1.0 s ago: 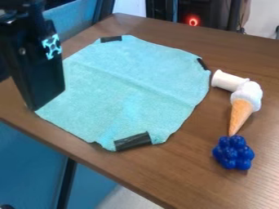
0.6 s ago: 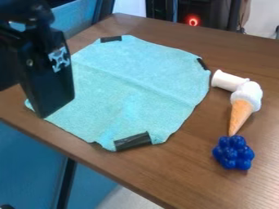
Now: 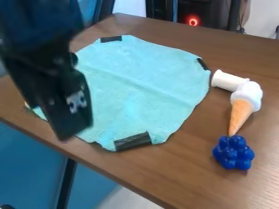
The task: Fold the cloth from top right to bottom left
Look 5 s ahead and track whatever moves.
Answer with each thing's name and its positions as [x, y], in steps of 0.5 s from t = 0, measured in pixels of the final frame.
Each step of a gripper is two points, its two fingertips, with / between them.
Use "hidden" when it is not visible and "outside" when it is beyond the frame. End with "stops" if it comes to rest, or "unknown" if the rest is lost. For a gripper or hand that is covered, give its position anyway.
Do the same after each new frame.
turquoise cloth with black tape: [123, 89] [123, 89] [123, 89] [123, 89] [123, 89] [123, 89] [123, 89] [123, 89] [121, 89] [119, 88] [113, 85]
black robot gripper: [64, 140]/[30, 99] [74, 148]/[37, 99] [97, 160]/[70, 113] [120, 172]/[102, 128] [131, 175]/[112, 131] [138, 175]/[116, 130] [144, 171]/[120, 129] [149, 159]/[123, 126] [143, 147]/[124, 127] [134, 134]/[124, 128] [113, 104]/[107, 102]

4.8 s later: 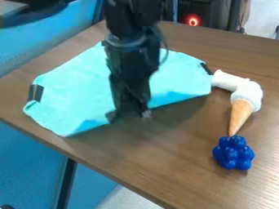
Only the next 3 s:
turquoise cloth with black tape: [114, 86] [111, 83] [106, 70] [106, 60] [104, 57] [102, 53] [101, 51]
black robot gripper: [124, 116]/[117, 113] [97, 86]/[92, 84] [85, 46]/[79, 44] [86, 25]/[81, 22] [86, 20]/[81, 18] [84, 16]/[79, 14] [83, 13]/[78, 11]

